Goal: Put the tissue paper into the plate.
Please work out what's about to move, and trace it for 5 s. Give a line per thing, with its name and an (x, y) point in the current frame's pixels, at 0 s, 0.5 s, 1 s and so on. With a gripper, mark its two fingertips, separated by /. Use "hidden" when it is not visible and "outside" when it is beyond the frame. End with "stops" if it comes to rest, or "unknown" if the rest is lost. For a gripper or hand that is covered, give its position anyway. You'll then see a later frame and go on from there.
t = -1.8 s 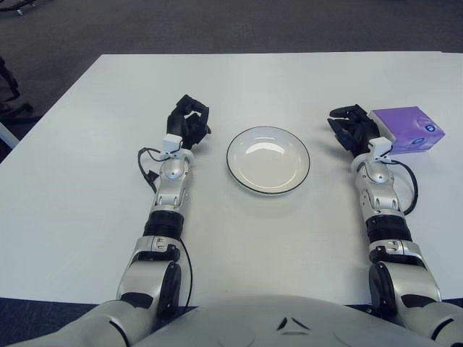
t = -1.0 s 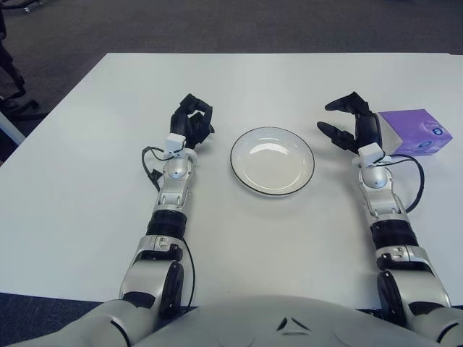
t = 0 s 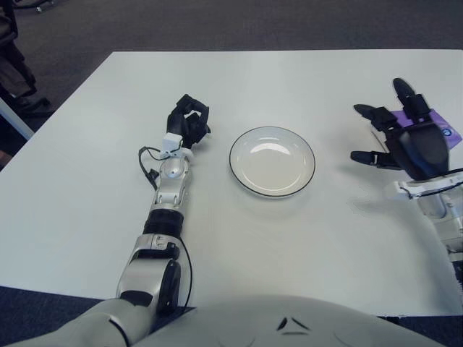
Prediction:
purple tissue pack: (415, 134) (414, 133) (412, 133) (412, 133) (412, 133) (412, 133) (411, 131) (410, 129) (408, 128) (406, 127) (405, 126)
right gripper: (352, 155)/(354, 106) (374, 159)/(379, 107) (396, 163)/(404, 108) (406, 163)/(413, 110) (413, 159)/(418, 110) (414, 148)/(419, 104) (406, 140)/(410, 99) (397, 141)/(396, 103) (392, 142)/(391, 103) (387, 142)/(389, 102) (383, 142)/(387, 101)

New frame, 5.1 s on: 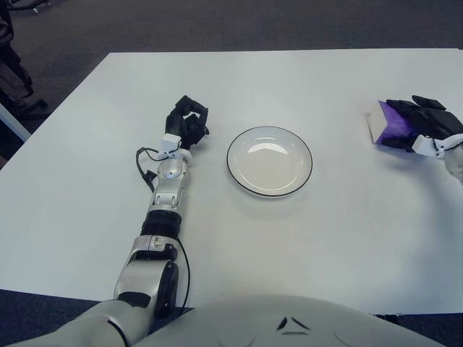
purple tissue pack: (404, 126) (402, 127) (396, 126) (377, 116) (342, 103) (312, 96) (292, 108) (278, 127) (276, 136) (273, 141) (268, 146)
right gripper: (382, 142)/(387, 101) (378, 143)/(388, 108) (375, 144)/(381, 109) (357, 135)/(362, 100) (327, 126)/(329, 86) (304, 121)/(301, 78) (289, 131)/(279, 90) (281, 149)/(262, 111) (282, 157)/(259, 121) (279, 163)/(254, 126) (277, 166)/(248, 124)

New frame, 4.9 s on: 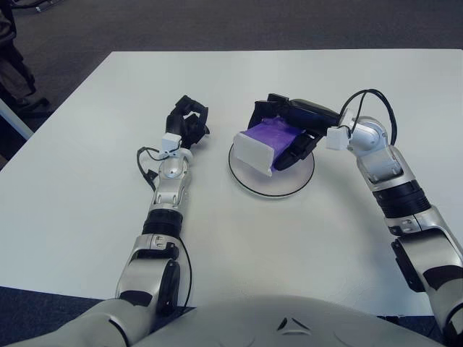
purple tissue pack: (268, 145) (267, 150) (266, 155) stops
right gripper: (276, 167)/(249, 128) (281, 162)/(245, 109) (289, 157)/(246, 93) (310, 146)/(274, 78) (318, 127)/(313, 59) (335, 110)/(340, 60) (348, 102)/(354, 70) (352, 107)/(351, 91) (351, 111)/(348, 105) (345, 115)/(344, 109) (339, 120)/(339, 114)

